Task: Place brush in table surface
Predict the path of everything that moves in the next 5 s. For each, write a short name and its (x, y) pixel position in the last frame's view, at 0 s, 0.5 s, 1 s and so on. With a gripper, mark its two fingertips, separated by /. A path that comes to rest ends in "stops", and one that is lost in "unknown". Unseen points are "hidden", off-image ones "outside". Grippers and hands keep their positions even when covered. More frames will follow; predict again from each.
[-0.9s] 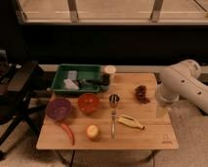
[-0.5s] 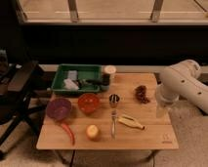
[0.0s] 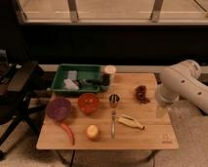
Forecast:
robot's right gripper: (160, 119)/(155, 99) (160, 119)/(155, 99) (160, 118)/(155, 99) (144, 106)/(141, 88) (136, 94)/(136, 77) (130, 90)/(131, 74) (113, 85)/(114, 68) (113, 85)/(114, 68) (102, 80)/(103, 65) (98, 81)/(99, 67) (96, 82)/(97, 68)

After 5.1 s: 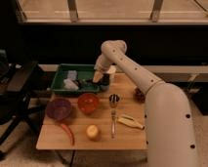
black-handled dish brush: (88, 83) (88, 83) (88, 83) (88, 83) (88, 83) (87, 84) (90, 81) (99, 71) (118, 79) (129, 83) (134, 85)
robot's right gripper: (96, 82)/(97, 68) (96, 82)/(97, 69) (95, 84)/(97, 71) (93, 86)/(94, 74) (93, 90)/(93, 79) (93, 86)/(93, 83) (96, 80)/(96, 79) (105, 71)/(105, 71) (124, 80)/(125, 79) (132, 84)/(133, 83) (136, 83)/(136, 82)

